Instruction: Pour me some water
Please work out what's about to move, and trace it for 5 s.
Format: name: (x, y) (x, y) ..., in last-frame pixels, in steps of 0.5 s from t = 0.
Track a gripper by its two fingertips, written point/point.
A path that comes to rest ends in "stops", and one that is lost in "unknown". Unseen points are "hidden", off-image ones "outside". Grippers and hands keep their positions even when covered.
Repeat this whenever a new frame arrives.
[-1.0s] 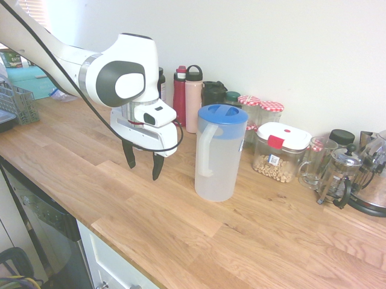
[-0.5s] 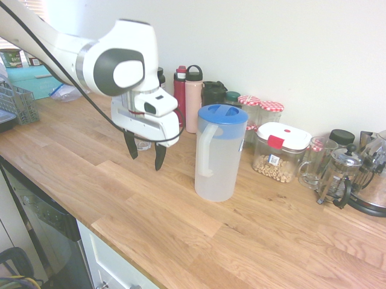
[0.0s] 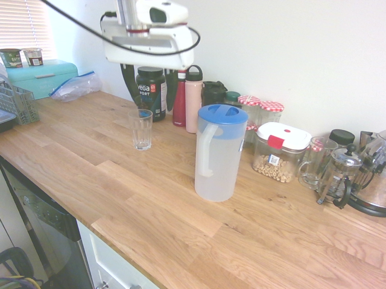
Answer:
translucent pitcher with blue lid: (219, 152) (219, 152) (219, 152) (219, 152) (219, 152) (218, 151) (206, 139) (177, 112) (163, 106) (148, 114) (152, 122)
gripper: (169, 108)/(140, 102) (203, 111)/(170, 104) (219, 136)/(187, 127) (226, 145)/(195, 136) (221, 145)/(199, 138) (213, 144)/(204, 141) (210, 141)/(206, 140) (177, 94)/(173, 94) (167, 87)/(163, 87) (148, 86)/(144, 87) (152, 92)/(149, 93)

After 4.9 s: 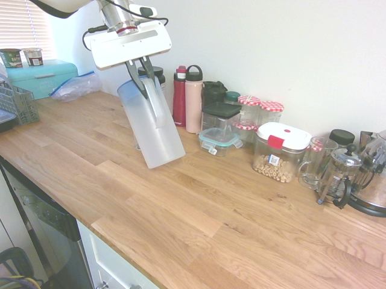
translucent pitcher with blue lid: (151, 122) (157, 123) (160, 124) (161, 124) (163, 125) (178, 126) (195, 127) (217, 140) (233, 147) stops
gripper: (152, 91)/(149, 92) (157, 93)/(154, 94) (157, 92)/(154, 94) (159, 92)/(156, 93) (160, 94)/(157, 95) (164, 86)/(161, 87) (197, 102)/(193, 102) (218, 130)/(214, 129) (225, 139)/(222, 138) (224, 142)/(221, 140) (224, 143)/(216, 141)

